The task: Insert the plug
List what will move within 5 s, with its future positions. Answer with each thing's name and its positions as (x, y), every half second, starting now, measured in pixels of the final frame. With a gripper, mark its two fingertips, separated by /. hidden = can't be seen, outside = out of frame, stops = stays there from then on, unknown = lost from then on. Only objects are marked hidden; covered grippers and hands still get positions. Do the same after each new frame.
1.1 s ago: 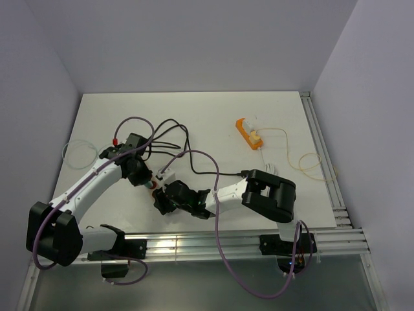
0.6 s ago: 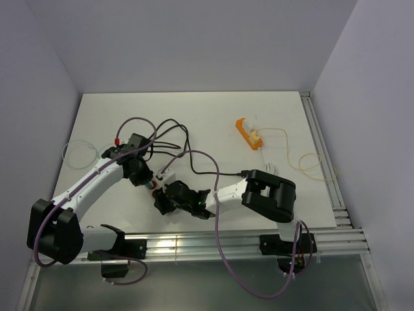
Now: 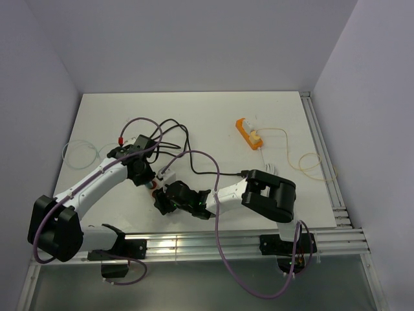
robot's left gripper: (143, 182)/(149, 179) (142, 181)/(148, 178) (144, 182)/(149, 179) (145, 182)/(151, 180) (144, 185)/(149, 182) (145, 184)/(151, 181) (149, 186)/(154, 183) (150, 186)/(155, 182) (152, 198)/(167, 186) (148, 202)/(165, 188) (142, 183)/(159, 168)
robot's right gripper: (156, 204)/(166, 196) (156, 204)/(166, 196) (156, 204)/(166, 196) (157, 204)/(166, 196) (157, 204)/(166, 196) (157, 204)/(167, 197) (162, 203)/(171, 197) (163, 203)/(172, 196) (163, 202)/(173, 196) stops

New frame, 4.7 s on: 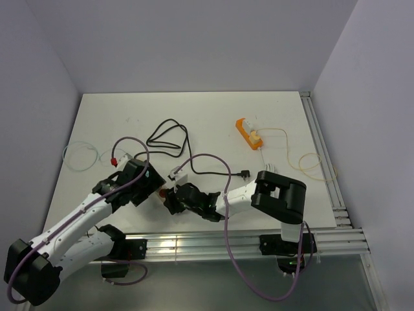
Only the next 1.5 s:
robot's left gripper: (147, 195)/(164, 181) (133, 175)/(150, 160) (121, 169)/(138, 152) (139, 166)/(153, 152)
robot's right gripper: (166, 203)/(175, 196) (166, 203)/(175, 196) (171, 188)/(190, 178) (200, 169)/(220, 168)

